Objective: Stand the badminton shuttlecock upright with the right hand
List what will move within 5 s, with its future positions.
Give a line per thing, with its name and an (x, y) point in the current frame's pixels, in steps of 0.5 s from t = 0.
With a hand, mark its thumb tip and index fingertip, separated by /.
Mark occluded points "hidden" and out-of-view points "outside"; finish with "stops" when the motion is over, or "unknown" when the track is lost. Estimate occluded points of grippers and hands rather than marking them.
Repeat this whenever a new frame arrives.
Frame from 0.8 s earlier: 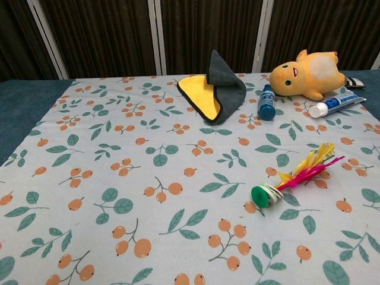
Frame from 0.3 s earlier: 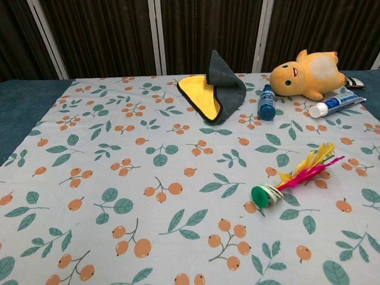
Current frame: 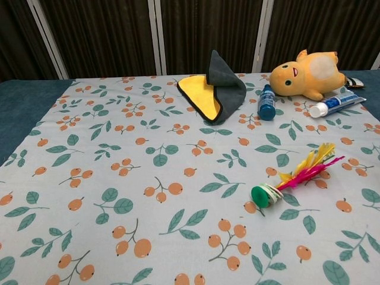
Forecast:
colorful feathered shuttlecock with green base: (294, 178) (294, 178) (294, 178) (294, 178) (295, 178) (296, 179) (298, 175) (317, 150) (334, 140) (349, 131) (354, 130)
right five-fingered robot hand: outside (343, 150)/(328, 125) (323, 152)/(312, 131) (318, 157)/(312, 142) (321, 161)/(319, 150) (322, 159)/(323, 153) (324, 151)/(325, 147) (344, 122)/(344, 117) (356, 111)/(357, 105) (367, 102)/(368, 95) (373, 102)/(375, 97)

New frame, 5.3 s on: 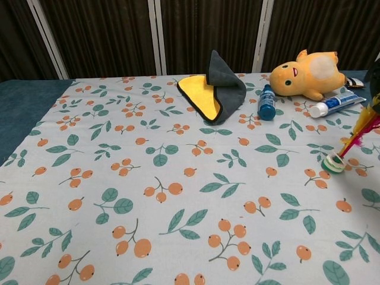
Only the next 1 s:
right five-fingered robot hand: (373, 107)/(375, 102) (368, 120)/(344, 56) outside

